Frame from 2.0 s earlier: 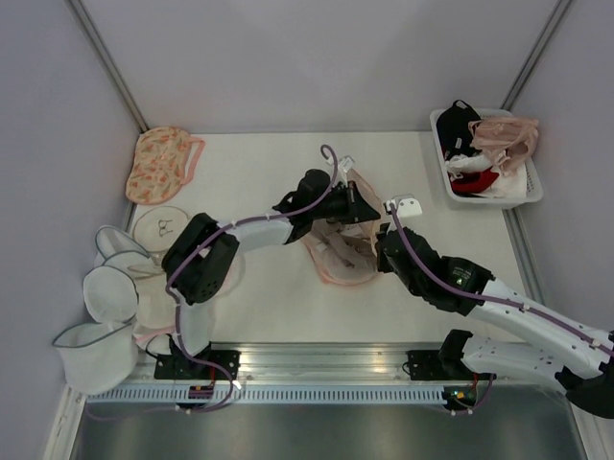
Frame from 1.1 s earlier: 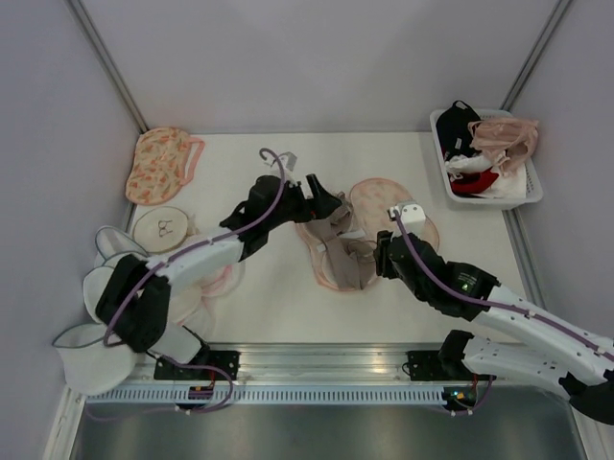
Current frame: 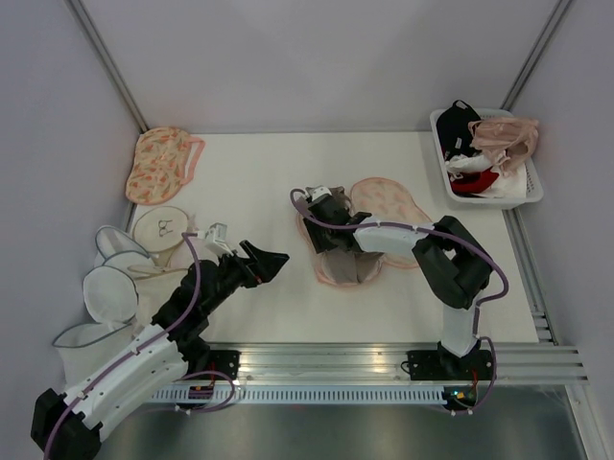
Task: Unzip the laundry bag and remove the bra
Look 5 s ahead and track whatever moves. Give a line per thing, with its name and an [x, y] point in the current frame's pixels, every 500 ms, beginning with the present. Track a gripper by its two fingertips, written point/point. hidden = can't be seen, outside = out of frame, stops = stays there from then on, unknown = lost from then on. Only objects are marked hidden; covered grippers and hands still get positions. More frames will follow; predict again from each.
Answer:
taupe bra: [341, 239] [340, 236] [341, 226] [416, 180] [472, 158] [494, 161] [500, 161] stops
robot's left gripper: [268, 260]/[286, 255] [267, 264]/[285, 258] [267, 265]/[285, 259] [270, 264]/[287, 259] [268, 266]/[287, 260] [267, 267]/[286, 262] [266, 265]/[283, 260] [264, 271]/[280, 267] [264, 275]/[279, 269] stops
robot's right gripper: [319, 243]/[333, 236] [328, 237]/[330, 236] [340, 210]/[343, 209] [430, 144]/[433, 144] [513, 124]/[515, 125] [481, 130]/[504, 142] [444, 111]/[476, 125] [424, 235]/[448, 252] [414, 256]/[429, 275] [419, 263]/[420, 265] [412, 232]/[412, 232]

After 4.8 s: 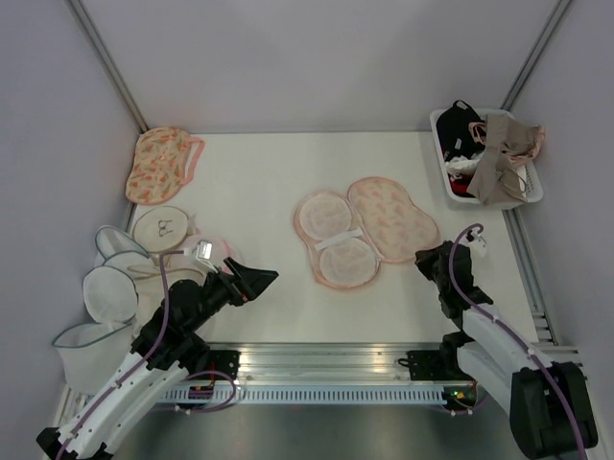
peach floral laundry bag: [365, 232] [340, 230] [309, 254] [310, 260] [310, 260] [310, 258] [310, 250] [308, 246] [294, 234] [230, 220] [211, 249]
round cream bag with bra logo: [160, 230] [160, 230] [160, 230] [160, 230] [160, 230] [160, 230] [160, 230] [160, 230] [160, 230] [154, 233] [131, 249]
large white mesh bag with grey rim: [96, 356] [96, 356] [96, 356] [96, 356] [96, 356] [96, 356] [96, 356] [96, 356] [96, 356] [94, 358] [82, 369]
round white mesh bags with grey trim: [117, 274] [117, 274] [117, 274] [117, 274] [117, 274] [117, 274] [117, 274] [117, 274] [117, 274] [115, 276] [101, 289]
white mesh bag with pink trim: [206, 265] [206, 265] [206, 265] [206, 265] [206, 265] [206, 265] [206, 265] [206, 265] [206, 265] [198, 272] [184, 293]
robot's left gripper: [262, 277]/[276, 272] [261, 278]/[275, 272] [257, 278]/[271, 270] [255, 278]/[270, 270] [265, 269]/[292, 266] [273, 238]/[302, 244] [275, 233]/[302, 243] [292, 235]/[299, 237] [281, 230]/[281, 230] [205, 236]/[205, 236] [177, 261]/[183, 244]
robot's right gripper: [418, 252]/[418, 252] [350, 220]/[350, 220] [315, 309]/[315, 309] [304, 297]/[310, 279] [327, 266]/[344, 251] [336, 275]/[353, 260] [338, 274]/[355, 260] [341, 273]/[355, 262] [345, 271]/[358, 261] [350, 270]/[363, 260] [348, 270]/[366, 257]

